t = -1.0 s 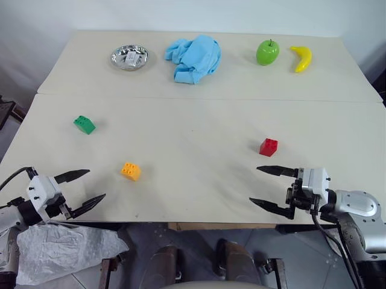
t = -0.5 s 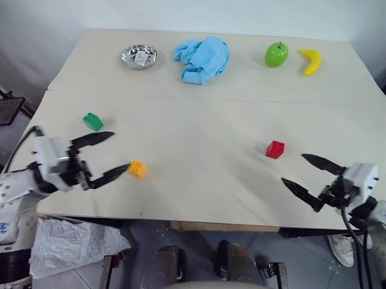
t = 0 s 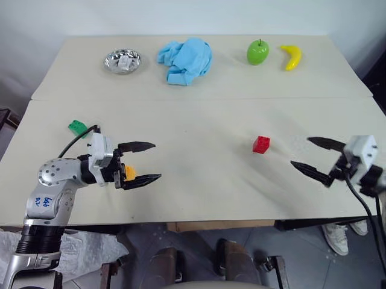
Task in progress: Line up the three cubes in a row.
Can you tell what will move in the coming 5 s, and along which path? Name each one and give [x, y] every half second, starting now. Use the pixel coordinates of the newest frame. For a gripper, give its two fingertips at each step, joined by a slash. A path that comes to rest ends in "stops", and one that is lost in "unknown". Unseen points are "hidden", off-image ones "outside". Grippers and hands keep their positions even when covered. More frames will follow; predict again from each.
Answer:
red cube block: [261, 144] [267, 146] [244, 149] [228, 154] [228, 154] [229, 154] [231, 155] [231, 155] [232, 155] [234, 155] [236, 155]
green cube block: [78, 129] [82, 126] [80, 126] [78, 128] [78, 128] [79, 127] [81, 126] [81, 126] [83, 125] [179, 128] [197, 159]
orange cube block: [127, 173] [129, 173] [128, 173] [127, 173] [127, 173] [127, 173] [128, 173] [128, 173] [130, 173] [131, 171] [135, 170]
left gripper: [156, 146]/[162, 175] [153, 149]/[161, 179] [149, 152]/[158, 180] [148, 154]/[157, 182] [69, 173]/[92, 190] [26, 176]/[55, 181] [48, 125]/[74, 129] [66, 119]/[90, 125] [74, 120]/[89, 124] [179, 119]/[180, 133] [198, 151]/[200, 163]
right gripper: [306, 138]/[290, 161] [267, 138]/[259, 161] [240, 141]/[238, 156] [221, 144]/[223, 163] [242, 139]/[244, 170] [239, 149]/[238, 180] [240, 148]/[238, 181] [239, 149]/[234, 181] [239, 148]/[233, 180] [270, 151]/[263, 182] [272, 155]/[264, 185]

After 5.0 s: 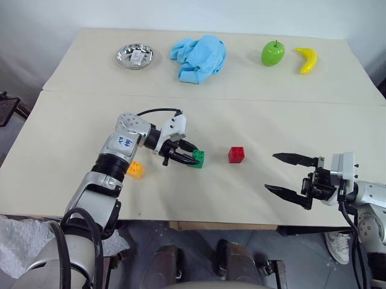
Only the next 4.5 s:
green cube block: [197, 159] [203, 152] stops
orange cube block: [135, 170] [135, 170] [131, 171] [132, 170] [136, 169] [134, 170] [142, 155] [151, 154] [161, 153] [165, 153]
left gripper: [198, 151]/[200, 163] [204, 144]/[205, 157] [173, 122]/[175, 148] [120, 139]/[135, 163] [79, 175]/[104, 191] [125, 163]/[148, 173] [138, 150]/[150, 160] [151, 146]/[159, 161] [165, 142]/[169, 162] [165, 138]/[167, 162]
right gripper: [272, 155]/[264, 185] [273, 159]/[265, 187] [257, 156]/[252, 186] [239, 152]/[236, 185] [225, 154]/[225, 190] [245, 164]/[243, 196] [250, 166]/[245, 197] [257, 165]/[250, 196] [264, 165]/[256, 195] [268, 165]/[259, 195]

